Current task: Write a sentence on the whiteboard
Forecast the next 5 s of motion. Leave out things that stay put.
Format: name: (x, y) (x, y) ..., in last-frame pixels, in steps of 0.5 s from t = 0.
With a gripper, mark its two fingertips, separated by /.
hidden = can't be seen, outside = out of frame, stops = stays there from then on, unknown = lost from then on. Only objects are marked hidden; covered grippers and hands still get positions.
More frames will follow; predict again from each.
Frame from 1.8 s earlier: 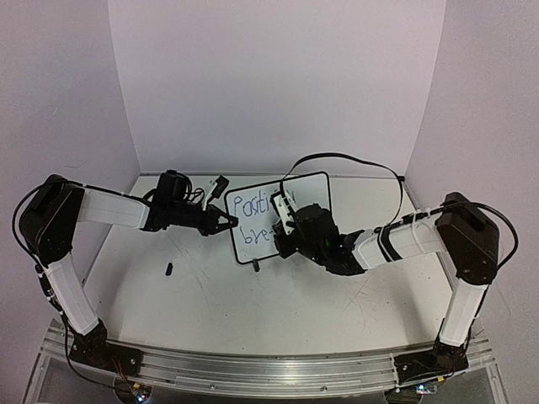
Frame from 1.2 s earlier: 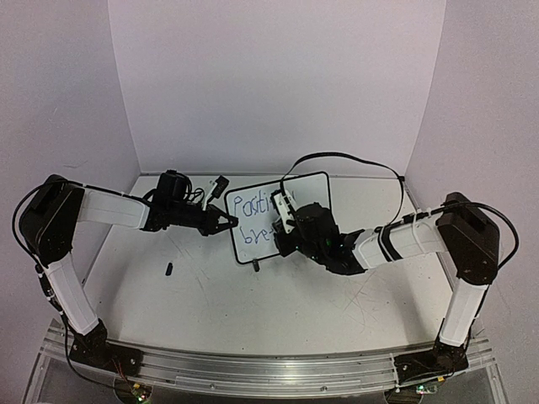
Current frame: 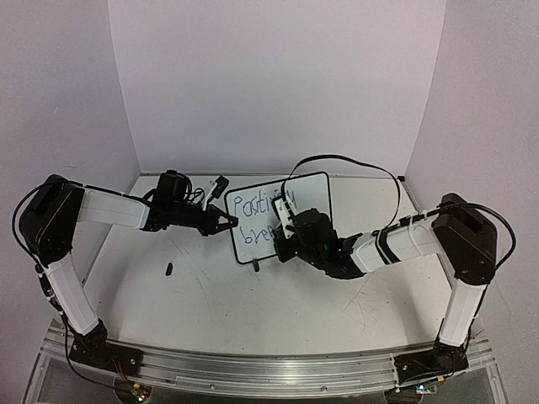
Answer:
whiteboard marker: (280, 233) (285, 228) (291, 223) (286, 225) (284, 227) (287, 231) (287, 229) (287, 223) (288, 218) (289, 220) (291, 226)
right gripper: (275, 237)/(273, 231) (279, 231)/(278, 224) (286, 227)/(284, 221) (280, 229)/(278, 223) (278, 231)/(276, 225) (281, 235)/(279, 228) (281, 233)/(280, 226) (281, 226)/(280, 219) (282, 221)/(280, 214) (283, 223)/(281, 216) (285, 230)/(283, 223)

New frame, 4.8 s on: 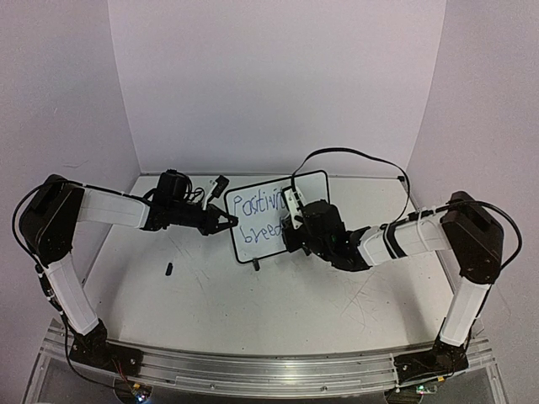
whiteboard marker: (290, 224) (292, 229) (295, 222) (296, 218) (296, 221) (296, 223) (297, 226) (295, 228) (306, 217) (313, 211) (309, 216)
right gripper: (284, 228)/(282, 221) (286, 233)/(285, 226) (290, 226)/(288, 220) (291, 222)/(288, 215) (290, 225)/(288, 218) (290, 228)/(289, 221) (291, 231)/(290, 224) (289, 233)/(287, 226) (301, 221)/(299, 214) (307, 215)/(305, 209) (303, 221)/(300, 215)

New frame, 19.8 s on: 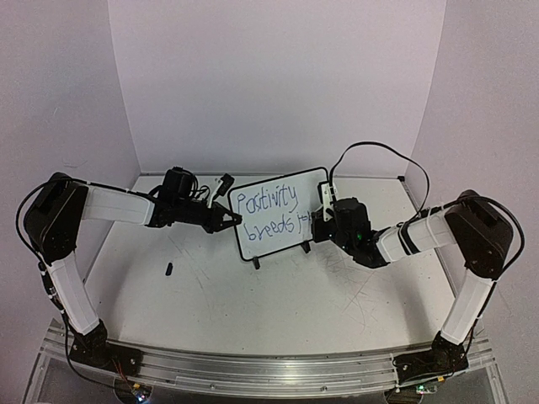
whiteboard marker: (318, 216) (321, 214) (321, 209) (321, 207) (322, 215) (320, 222) (319, 219) (332, 206) (330, 211) (329, 210) (359, 189)
right gripper: (313, 221)/(312, 214) (316, 218)/(315, 212) (316, 212)/(315, 205) (316, 211)/(315, 204) (317, 219)/(316, 212) (315, 226)/(314, 220) (313, 224)/(312, 217) (327, 211)/(325, 205) (324, 215)/(322, 210) (323, 214)/(322, 208) (352, 195)/(350, 189)

